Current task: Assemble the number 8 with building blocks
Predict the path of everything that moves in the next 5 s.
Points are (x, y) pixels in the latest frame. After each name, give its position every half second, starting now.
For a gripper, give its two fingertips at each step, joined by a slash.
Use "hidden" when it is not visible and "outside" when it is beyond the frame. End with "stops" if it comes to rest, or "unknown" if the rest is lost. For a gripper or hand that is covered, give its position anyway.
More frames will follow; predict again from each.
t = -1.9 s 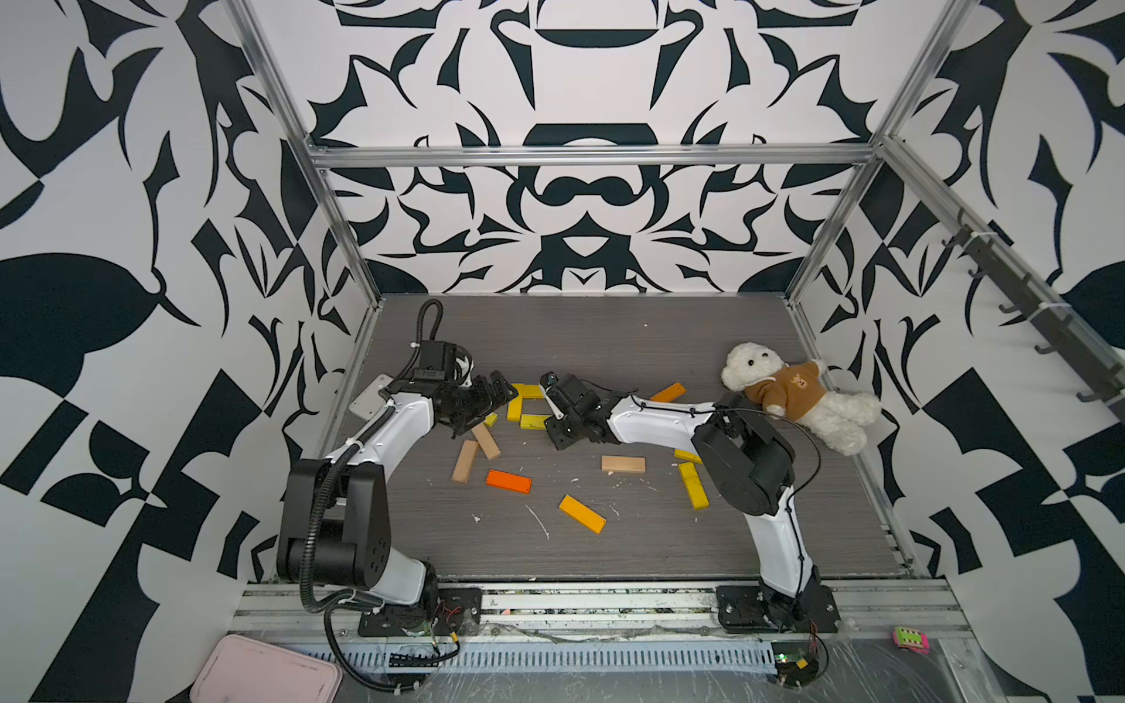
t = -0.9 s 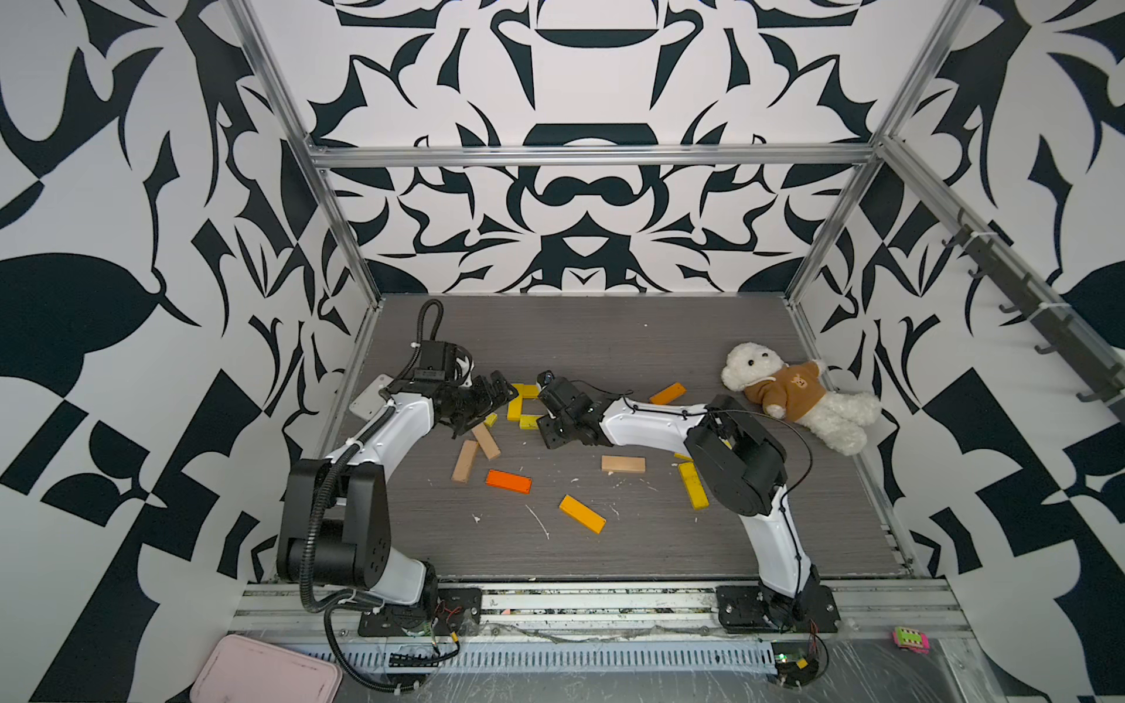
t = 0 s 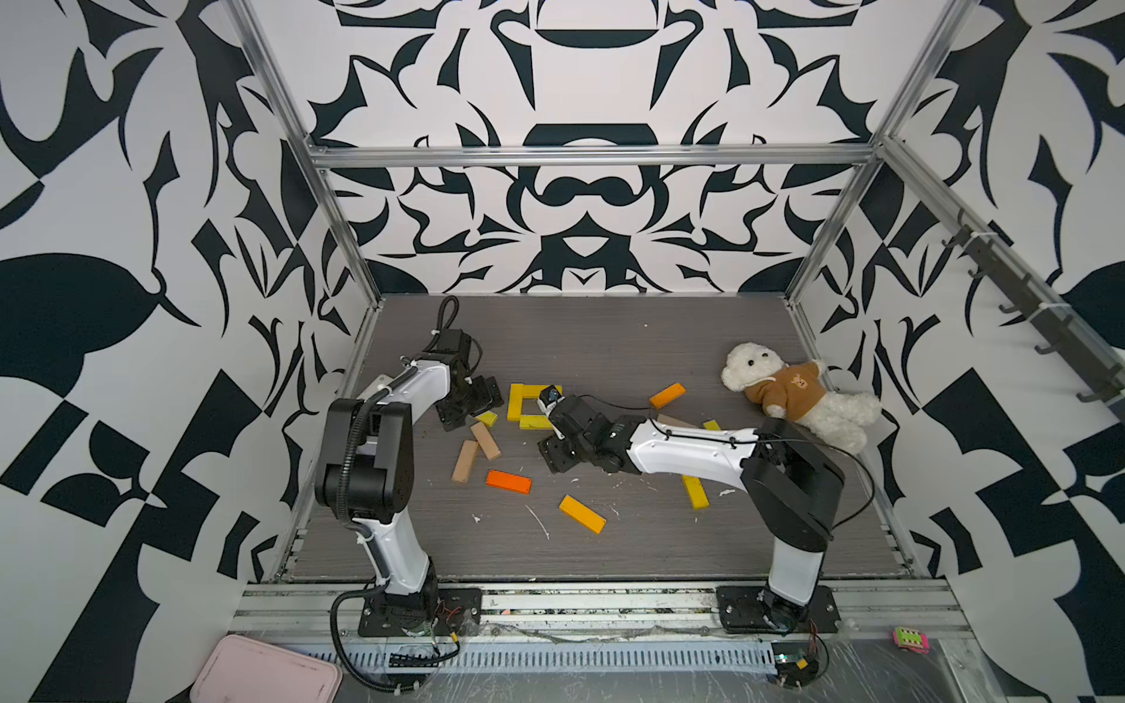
yellow block: (483, 411) (483, 411) (486, 407) (488, 406) (499, 422) (507, 435) stops
robot's left gripper: (464, 422)/(499, 404) (470, 416)/(496, 403) (478, 404)/(494, 398) (479, 402)/(492, 399) (487, 404)/(501, 402) (506, 428)/(519, 428) (501, 431)/(516, 431) (497, 434)/(520, 434) (498, 443)/(519, 442) stops
robot's right gripper: (541, 446)/(568, 430) (549, 447)/(575, 431) (555, 447)/(581, 432) (557, 444)/(583, 430) (558, 445)/(583, 431) stops

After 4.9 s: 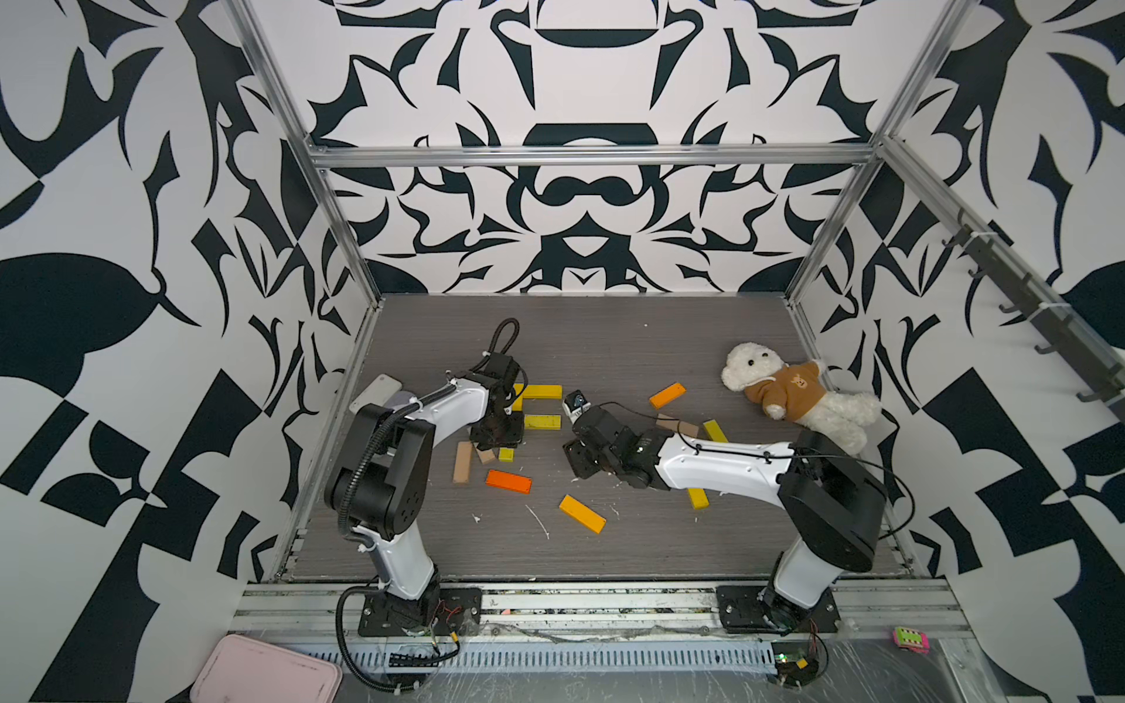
robot's left gripper: (501, 444)/(516, 444) (501, 443)/(516, 443) (503, 440)/(518, 441) (503, 441)/(519, 442) (503, 441)/(519, 441) (501, 440)/(521, 441) (497, 424)/(525, 423) (477, 421)/(519, 412) (470, 424)/(509, 411) (474, 422)/(512, 409) (477, 417)/(514, 403)
robot's right gripper: (565, 447)/(589, 434) (565, 447)/(589, 434) (564, 446)/(588, 433) (565, 446)/(589, 433) (564, 446)/(588, 433) (564, 446)/(588, 433) (569, 451)/(591, 438) (570, 497)/(588, 479) (574, 515)/(589, 499) (577, 513)/(586, 503) (584, 460)/(597, 455)

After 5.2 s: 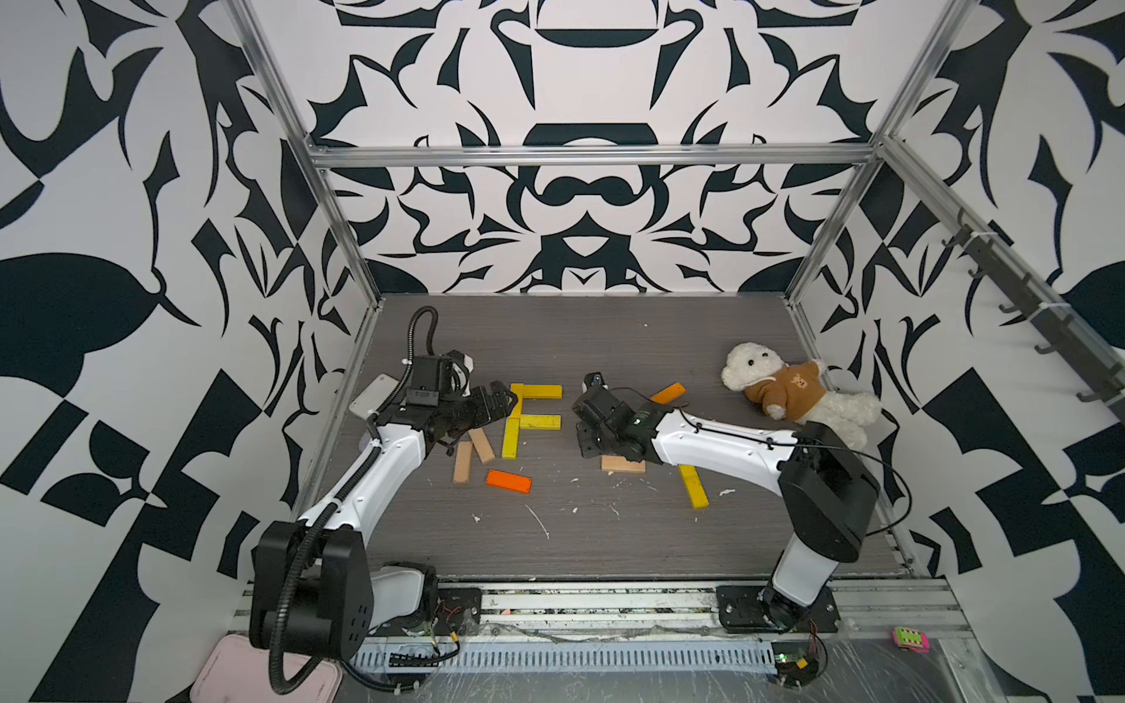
amber block: hidden (589, 418) (580, 411) (573, 408) stops
robot's right gripper: (586, 430)/(598, 428) (578, 413)/(590, 413) (570, 405)/(582, 407) (563, 401)/(574, 403) (557, 400)/(574, 404) (562, 404)/(580, 408) (571, 412)/(581, 412) (566, 429)/(577, 427) stops

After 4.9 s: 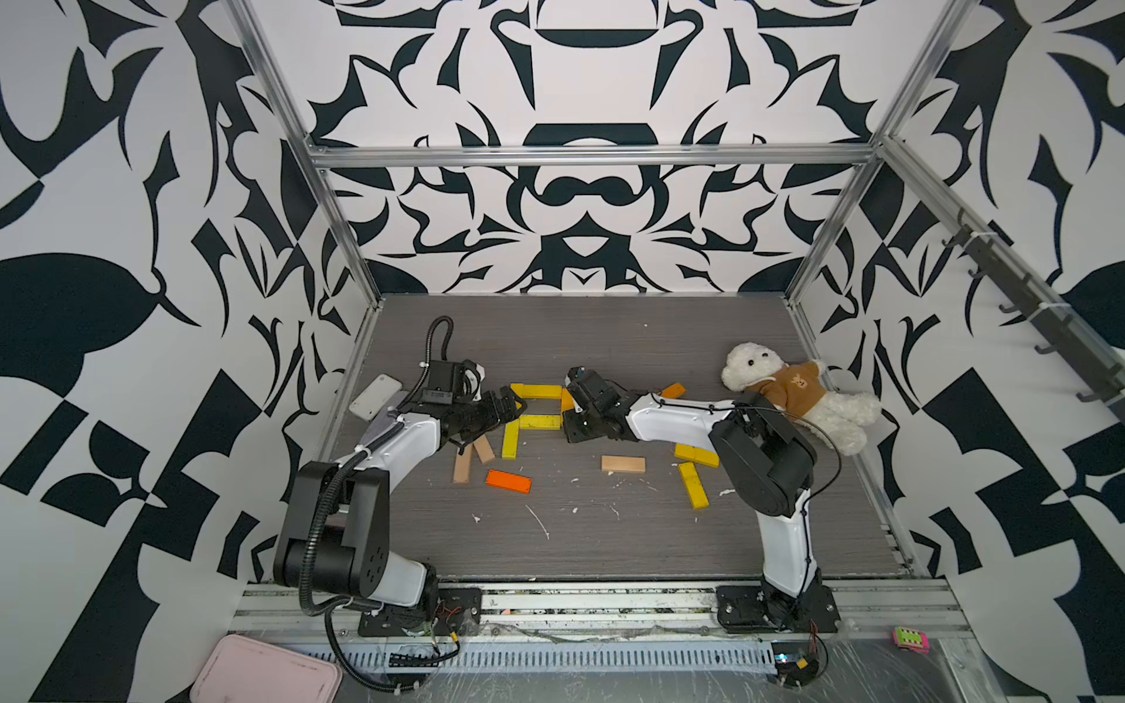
tan wooden block: (482, 445) (482, 445) (482, 445) (482, 445) (482, 445) (482, 445) (482, 445) (480, 445) (507, 440) (548, 447) (567, 454)
robot's left gripper: (493, 423)/(525, 405) (493, 424)/(525, 407) (481, 432)/(517, 415) (470, 452)/(505, 436) (474, 457)/(503, 444) (472, 455)/(497, 445) (471, 450)/(491, 442) (471, 447)/(486, 442) (492, 434)/(507, 431) (545, 445)/(559, 445) (560, 454)/(578, 454)
robot's right gripper: (565, 423)/(572, 422) (565, 422)/(571, 421) (564, 427)/(576, 424) (560, 438)/(572, 433) (564, 438)/(576, 433) (564, 438)/(577, 433) (564, 436)/(577, 431) (566, 432)/(579, 427) (571, 427)/(588, 420) (603, 443)/(621, 436) (607, 442)/(625, 437)

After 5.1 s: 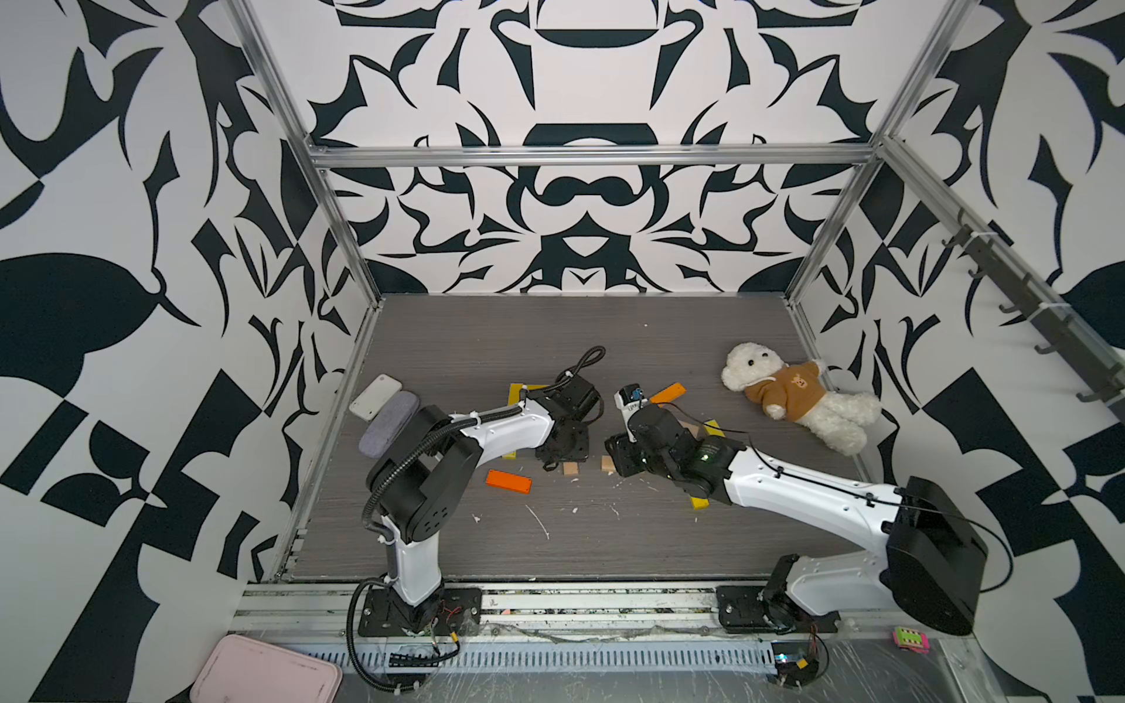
robot's left gripper: (560, 454)/(580, 453) (558, 430)/(582, 429) (508, 429)/(552, 428) (485, 439)/(531, 439) (468, 443)/(513, 433) (474, 445)/(517, 435) (472, 444)/(515, 433) (474, 442)/(516, 431) (475, 442)/(517, 431) (476, 446)/(517, 434) (478, 463)/(519, 449)
robot's right gripper: (607, 442)/(625, 437) (605, 446)/(623, 441) (568, 455)/(587, 450) (559, 456)/(577, 453) (562, 457)/(575, 456) (563, 452)/(576, 452) (561, 445)/(574, 446) (560, 442)/(572, 443) (557, 441)/(573, 443) (554, 441)/(573, 442) (548, 439)/(581, 438)

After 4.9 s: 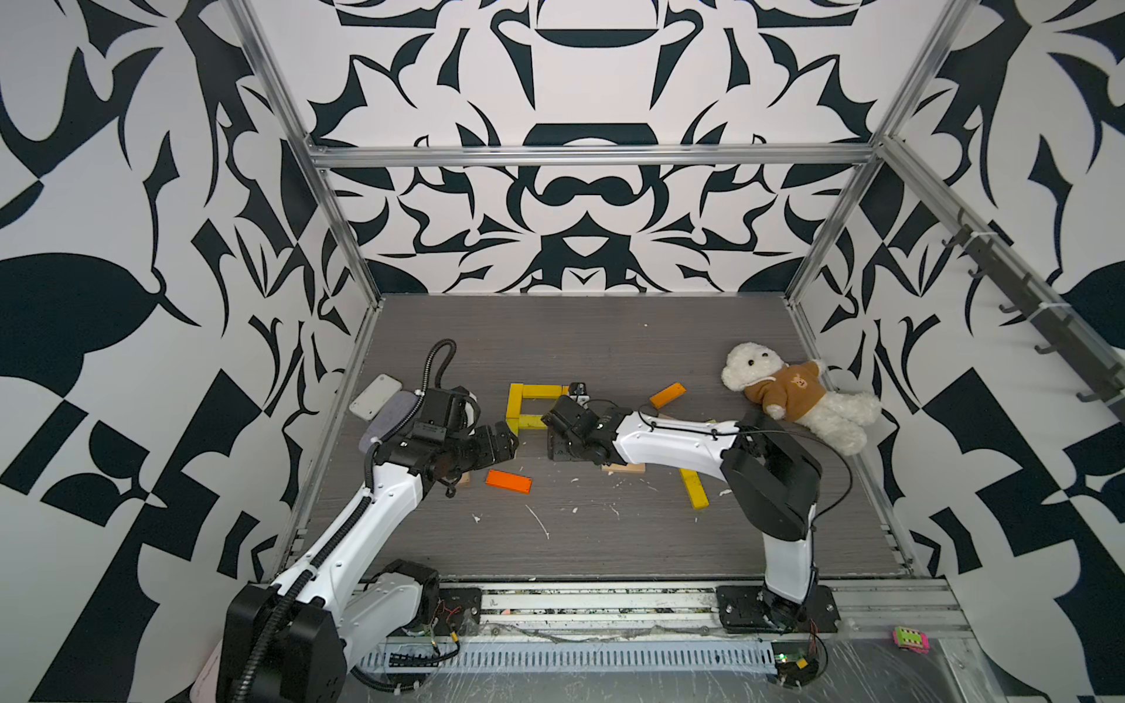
bright orange block: (508, 482) (508, 482) (508, 482) (508, 482) (508, 483) (509, 487) (520, 486) (543, 476) (542, 464) (540, 458) (540, 455)
robot's left gripper: (476, 456)/(517, 442) (479, 483)/(519, 464) (480, 487)/(520, 468) (462, 476)/(496, 447) (459, 468)/(489, 436) (459, 465)/(488, 433) (465, 464)/(494, 434) (474, 458)/(502, 430) stops
robot's right gripper: (551, 440)/(581, 440) (550, 459)/(578, 447) (538, 491)/(555, 472) (513, 487)/(526, 469) (511, 495)/(521, 478) (508, 496)/(514, 484) (524, 495)/(529, 482) (549, 482)/(554, 470) (546, 469)/(551, 456) stops

